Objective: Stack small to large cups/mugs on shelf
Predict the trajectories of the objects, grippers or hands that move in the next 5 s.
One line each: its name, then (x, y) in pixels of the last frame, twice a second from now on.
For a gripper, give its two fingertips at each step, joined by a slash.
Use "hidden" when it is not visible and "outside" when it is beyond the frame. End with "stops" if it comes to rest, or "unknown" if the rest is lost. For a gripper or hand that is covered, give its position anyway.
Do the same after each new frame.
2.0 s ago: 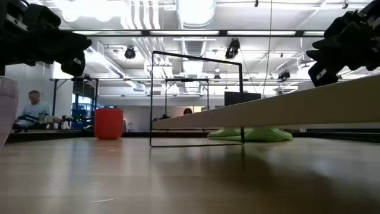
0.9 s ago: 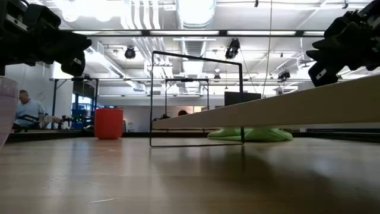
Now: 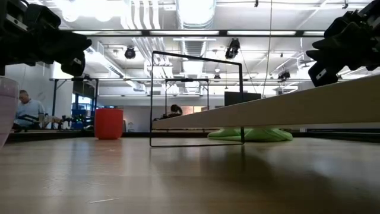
robot's left gripper: (89, 48)/(86, 45) (89, 48)/(86, 45) (89, 48)/(86, 45) (89, 48)/(86, 45) (89, 48)/(86, 45) (90, 47)/(87, 46) (90, 47)/(87, 45) (93, 27)/(90, 24) outside outside outside
robot's right gripper: (311, 48)/(306, 54) (311, 48)/(306, 54) (311, 48)/(306, 54) (311, 48)/(306, 54) (311, 48)/(306, 54) (310, 49)/(305, 54) (303, 52)/(299, 55) outside outside outside outside

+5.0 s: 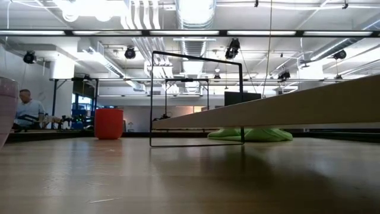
dark green tumbler: hidden hidden hidden hidden hidden hidden hidden (375, 46) (350, 23) (348, 12) (354, 4)

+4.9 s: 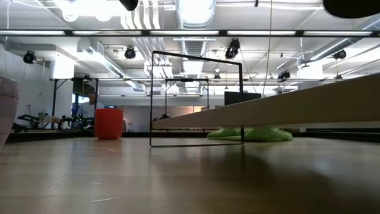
robot's left gripper: outside outside outside outside outside outside outside outside (130, 15)/(131, 12) (100, 36)/(101, 35) (85, 68)/(85, 68)

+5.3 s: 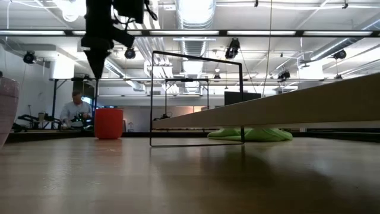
pink mug with white handle: (5, 112) (5, 112) (5, 112) (5, 112) (5, 112) (5, 112) (5, 112) (7, 111) (18, 93) (59, 46) (120, 16)
robot's left gripper: (100, 78)/(100, 79) (107, 93)/(107, 93) (116, 95)/(117, 94) (77, 76)/(77, 74) (36, 53)/(36, 51) outside (15, 86)/(11, 84) (15, 97)/(11, 96) (18, 97)/(18, 97) (67, 46)/(67, 46) outside

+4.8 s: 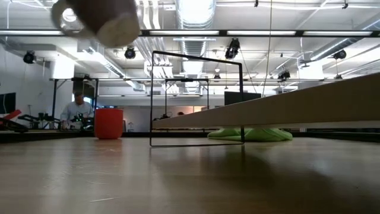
pink mug with white handle: (100, 15) (151, 17) (203, 19) (254, 21) (248, 31) (243, 41) (242, 44) (244, 42) (252, 39) (263, 36) (274, 33)
robot's left gripper: (100, 12)/(100, 12) outside outside (229, 20)/(229, 20) (232, 43)/(232, 43) (231, 42)/(231, 42) (221, 47)/(221, 46) (222, 45)/(223, 44) (235, 36)/(235, 35) (237, 36)/(238, 34) (241, 36)/(242, 35)

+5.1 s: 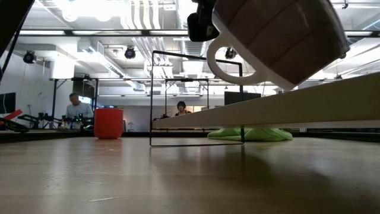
pink mug with white handle: (277, 33) (277, 39) (277, 45) (274, 46) (271, 47) (274, 47) (278, 46) (284, 45) (296, 43) (304, 42) (304, 42)
robot's left gripper: (243, 35)/(244, 34) (241, 38)/(242, 37) (243, 48)/(244, 46) (242, 49)/(243, 48) (244, 49)/(245, 47) (244, 50)/(247, 43) (249, 40)/(253, 32) (262, 33)/(266, 25) (268, 30)/(273, 21) outside (171, 5)/(172, 2)
robot's right gripper: outside/(307, 4) (305, 13)/(308, 19) (301, 19)/(304, 25) (297, 26)/(301, 32) (296, 25)/(299, 31) (294, 24)/(298, 30) (297, 17)/(300, 23) (309, 13)/(312, 19) (329, 21)/(331, 25) outside outside

